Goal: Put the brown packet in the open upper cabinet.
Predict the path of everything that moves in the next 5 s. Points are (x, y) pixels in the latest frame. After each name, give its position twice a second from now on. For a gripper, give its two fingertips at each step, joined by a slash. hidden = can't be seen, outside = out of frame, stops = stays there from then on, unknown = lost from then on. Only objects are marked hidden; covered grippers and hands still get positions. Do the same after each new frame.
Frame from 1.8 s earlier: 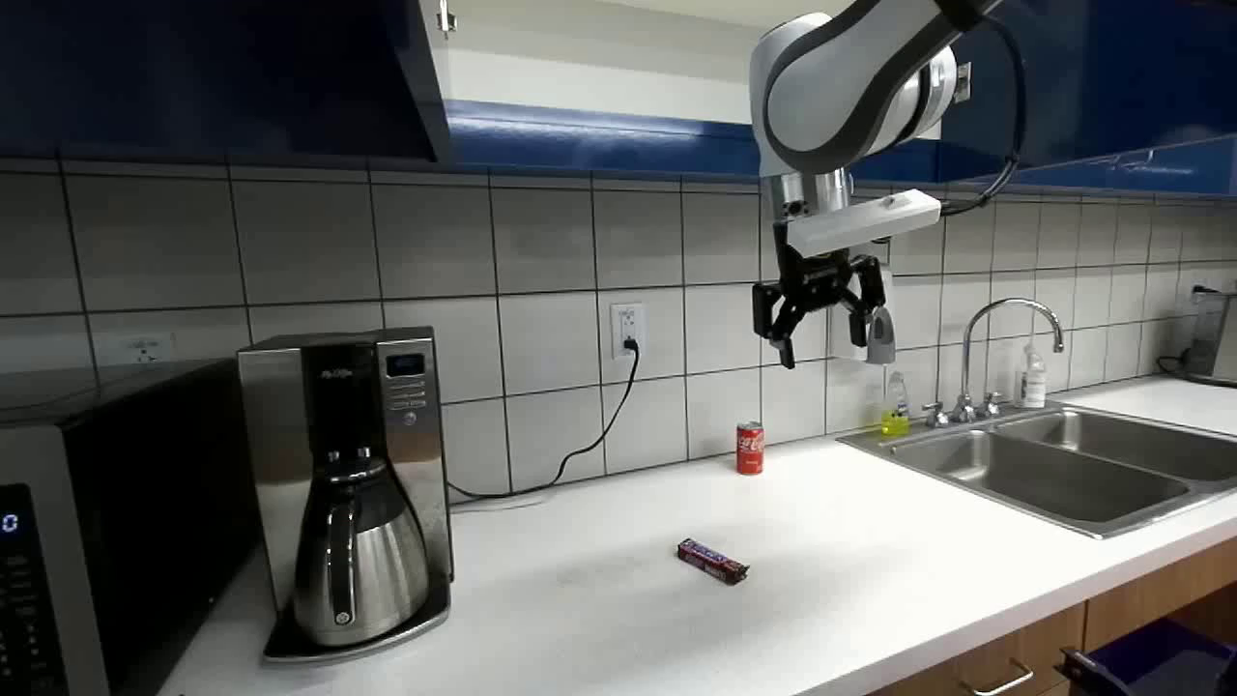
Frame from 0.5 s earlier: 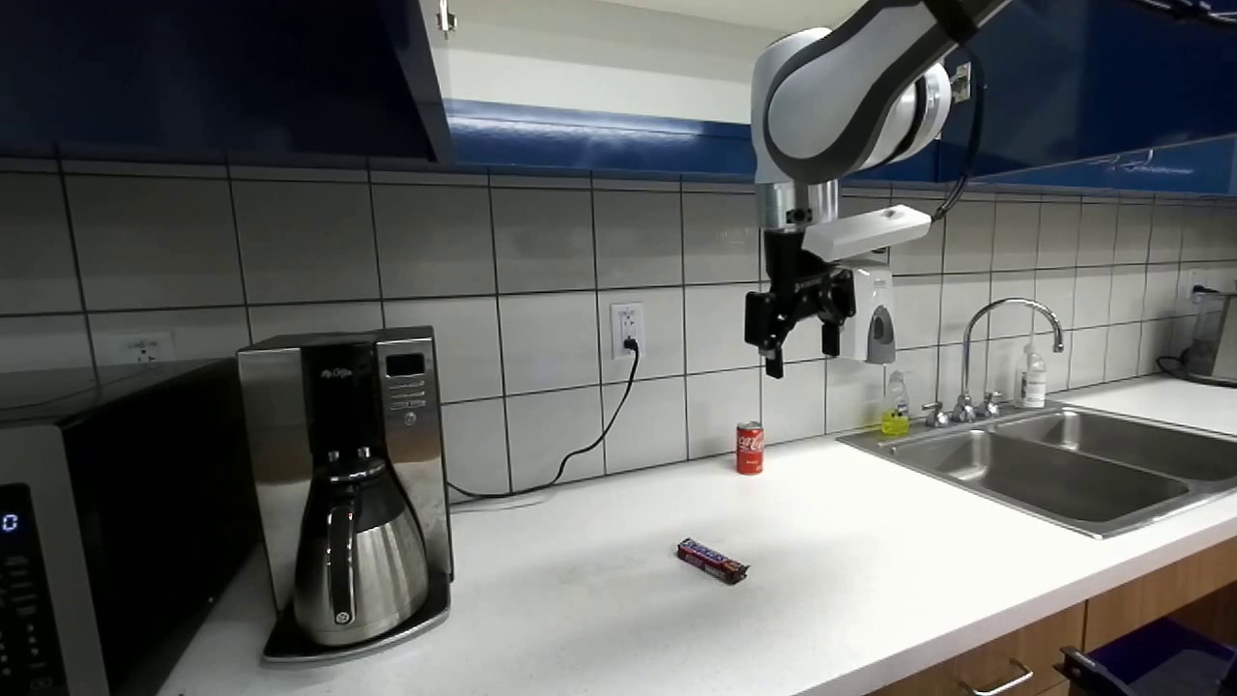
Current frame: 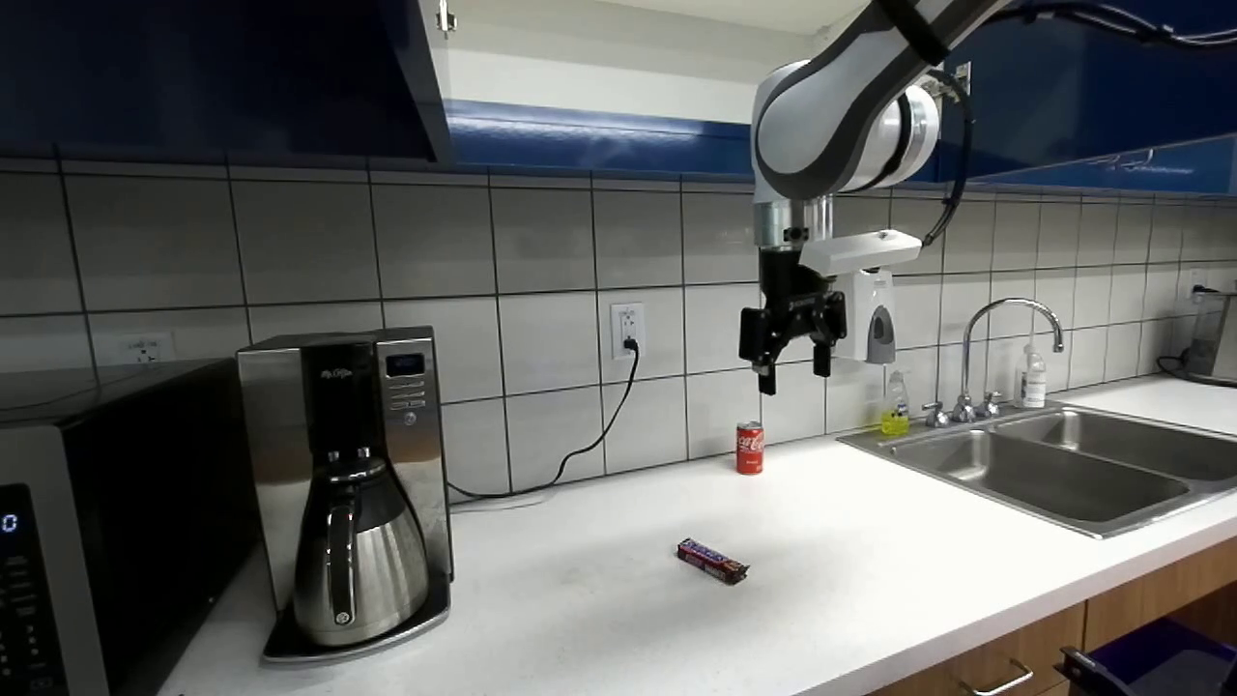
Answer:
gripper: (818, 375)/(771, 393) (799, 388)/(753, 405) (791, 401)/(745, 419) (791, 404)/(746, 422) (781, 434)/(737, 453) (767, 462)/(723, 481) (755, 488)/(712, 507) (754, 516)/(711, 537) (754, 533)/(712, 556) (746, 541)/(704, 564) (738, 545)/(697, 567)

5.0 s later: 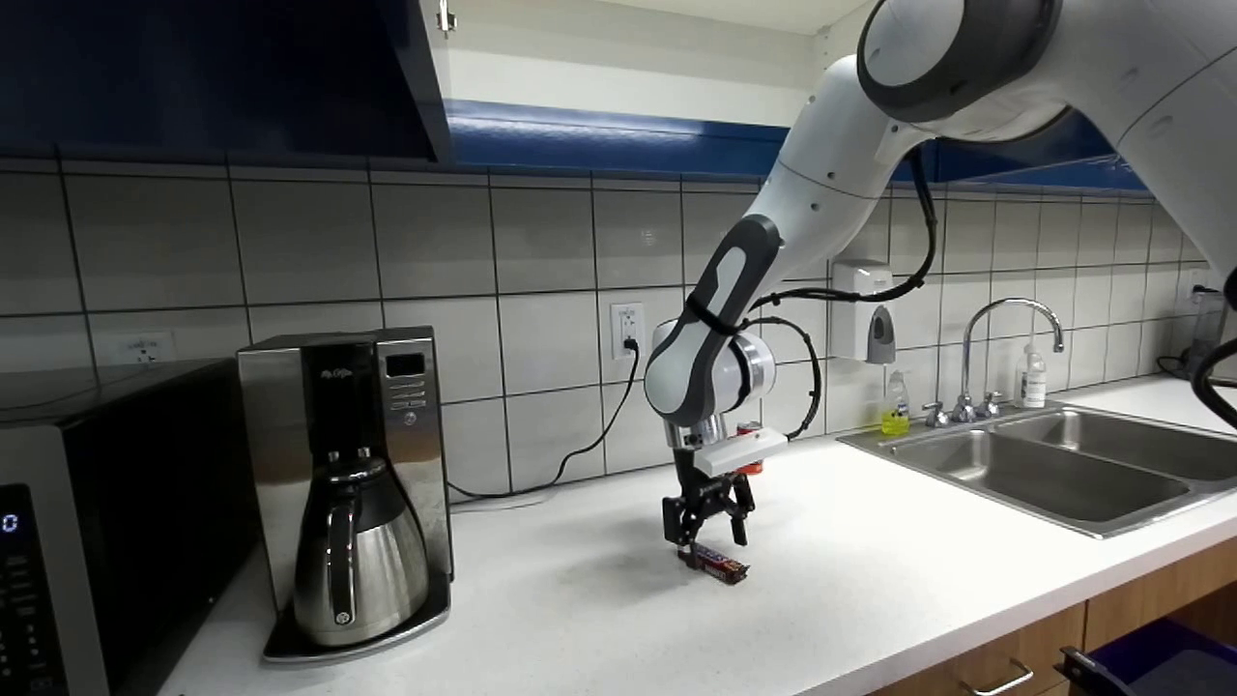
brown candy bar packet: (711, 561) (711, 561) (711, 561) (708, 563) (702, 541) (722, 530) (753, 524) (797, 511) (832, 463) (849, 353) (849, 213)
gripper: (738, 545)/(697, 567) (734, 546)/(694, 568) (720, 562)/(705, 571) (716, 562)/(703, 570) (708, 544)/(695, 551) (711, 517)/(698, 524) (749, 518)/(734, 526) (808, 514)/(793, 523) (841, 467)/(826, 475) (857, 356)/(840, 362) (858, 220)/(839, 223)

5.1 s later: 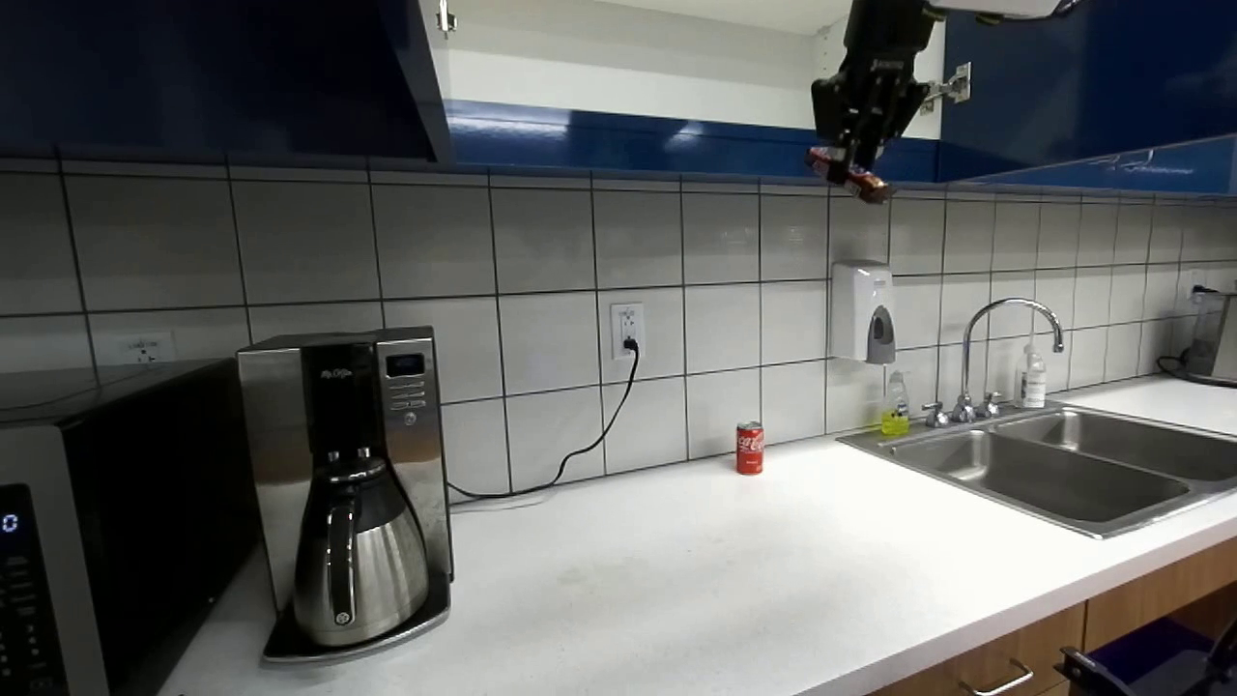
brown candy bar packet: (848, 174) (825, 90) (798, 64) (769, 68) (740, 71) (727, 83) (718, 94) (711, 104) (711, 114) stops
gripper: (856, 183)/(837, 185) (837, 81)/(818, 81) (786, 70)/(767, 70) (756, 83)/(737, 83) (748, 78)/(729, 77) (736, 86)/(718, 86) (723, 101)/(705, 101) (717, 112)/(698, 112) (725, 114)/(680, 115) (730, 108)/(677, 108) (735, 90)/(681, 90)

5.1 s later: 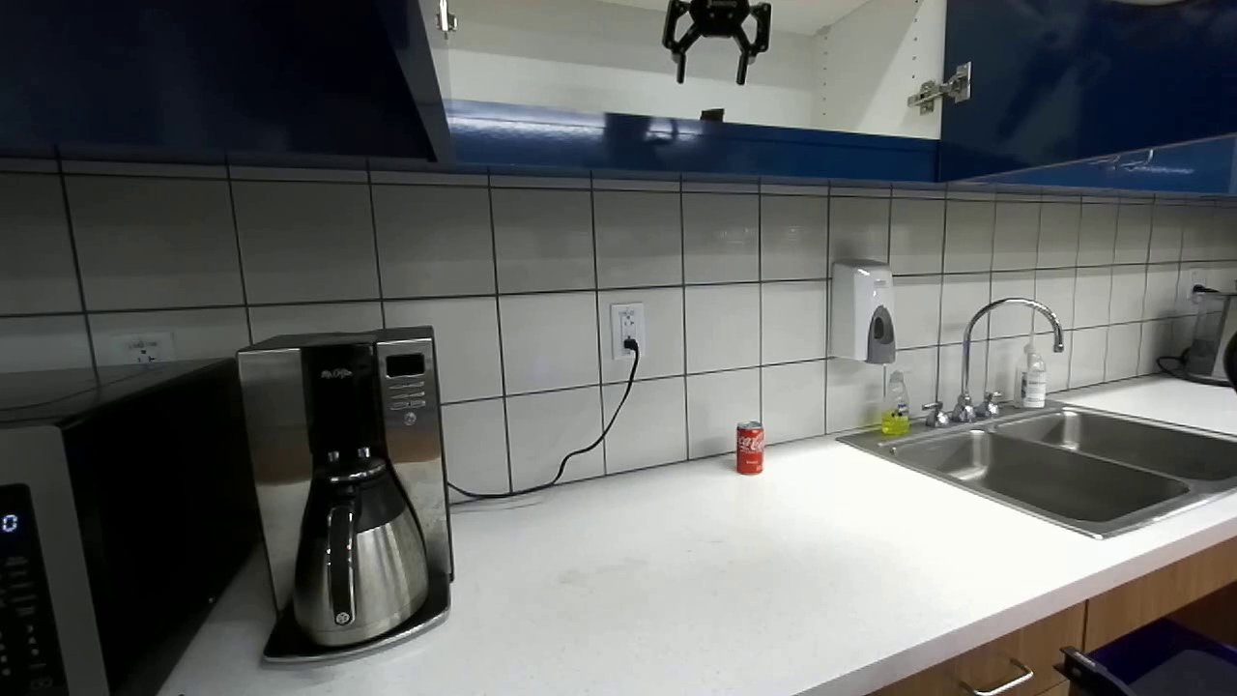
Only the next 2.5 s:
gripper: (738, 84)/(684, 83) (750, 72)/(693, 72) (775, 66)/(715, 65) (814, 92)/(751, 90) (857, 162)/(798, 163) (883, 240)/(829, 246)

